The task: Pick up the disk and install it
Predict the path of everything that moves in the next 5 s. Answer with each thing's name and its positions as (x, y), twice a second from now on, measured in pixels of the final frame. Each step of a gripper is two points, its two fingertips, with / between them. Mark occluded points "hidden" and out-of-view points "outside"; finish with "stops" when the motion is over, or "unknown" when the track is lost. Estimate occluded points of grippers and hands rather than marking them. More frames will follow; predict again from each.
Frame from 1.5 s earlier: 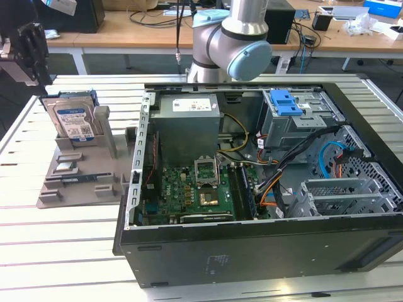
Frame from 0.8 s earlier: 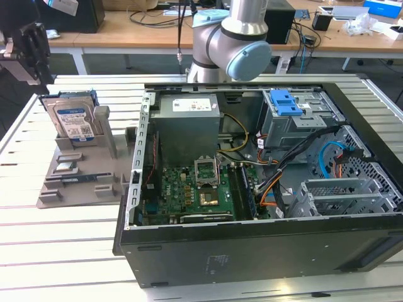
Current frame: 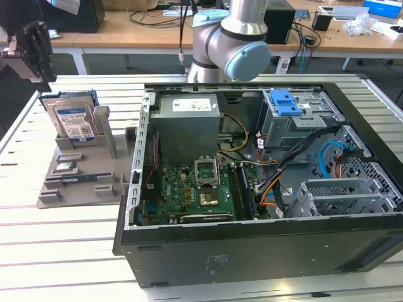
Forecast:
gripper: (50, 83)/(45, 92) (51, 82)/(46, 91) (51, 83)/(47, 91) (53, 84)/(48, 93) (55, 88)/(51, 97) (56, 87)/(53, 96) (57, 89)/(54, 98) (58, 93)/(55, 101) (60, 96)/(56, 105) (62, 100)/(58, 109) (63, 105)/(61, 112)

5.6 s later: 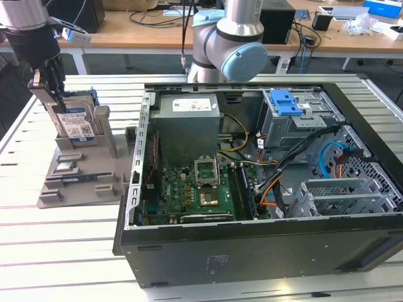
hard disk in blue caddy: (73, 118) (73, 118) (73, 117) (72, 114) (71, 111) (69, 108) (68, 106) (67, 104) (66, 101) (64, 96) (63, 91)
gripper: (63, 105)/(61, 112) (63, 105)/(61, 112) (63, 105)/(61, 112) (62, 102)/(59, 110) (60, 98)/(57, 105) (59, 95)/(56, 102) (58, 93)/(55, 100) (57, 90)/(54, 97) (56, 88)/(53, 95) (53, 82)/(50, 89) (50, 75)/(46, 82)

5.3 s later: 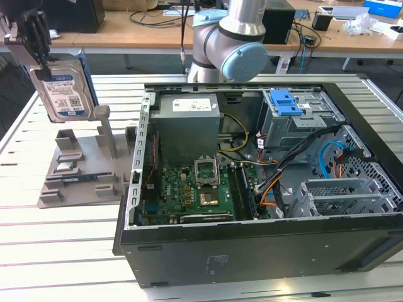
hard disk in blue caddy: (62, 88) (60, 83) (58, 78) (56, 73) (54, 69) (52, 65) (50, 59) (47, 52) (44, 45) (41, 39) (39, 34)
gripper: (49, 72)/(45, 79) (46, 67)/(42, 74) (44, 62)/(40, 68) (41, 57)/(38, 63) (39, 52)/(35, 59) (36, 46)/(32, 52) (33, 39)/(29, 45) (31, 33)/(26, 39) (28, 26)/(23, 32) (24, 19)/(19, 25) (20, 11)/(15, 17)

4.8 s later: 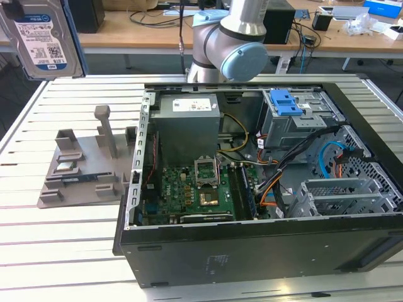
hard disk in blue caddy: (40, 36) (37, 31) (35, 25) (32, 19) (30, 15) (33, 15) (41, 15) (54, 15) (68, 15) (80, 15) (92, 15)
gripper: (22, 14)/(16, 19) (19, 7)/(13, 13) (16, 0)/(10, 6) outside outside outside outside outside outside outside outside

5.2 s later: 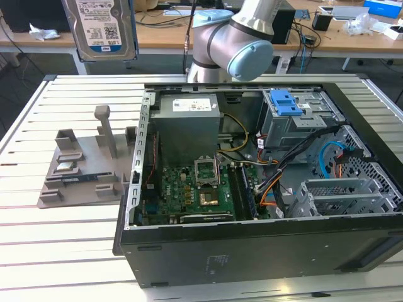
hard disk in blue caddy: (96, 15) (107, 15) (118, 15) (129, 15) (140, 15) (151, 15) (162, 15) (172, 15) (185, 15) (198, 15) (212, 15)

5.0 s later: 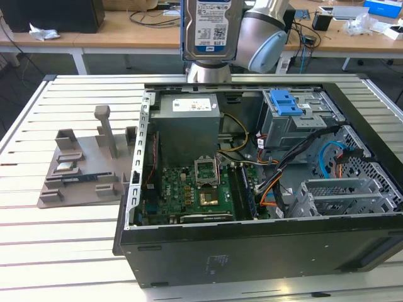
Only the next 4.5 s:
hard disk in blue caddy: (212, 15) (217, 18) (222, 20) (227, 23) (232, 25) (235, 28) (237, 30) (239, 32) (241, 34) (242, 36)
gripper: outside outside outside/(219, 0) outside/(221, 5) (219, 2)/(223, 7) (221, 3)/(224, 9) (222, 5)/(226, 11) (224, 8)/(228, 14) (226, 10)/(230, 16) (227, 12)/(232, 18)

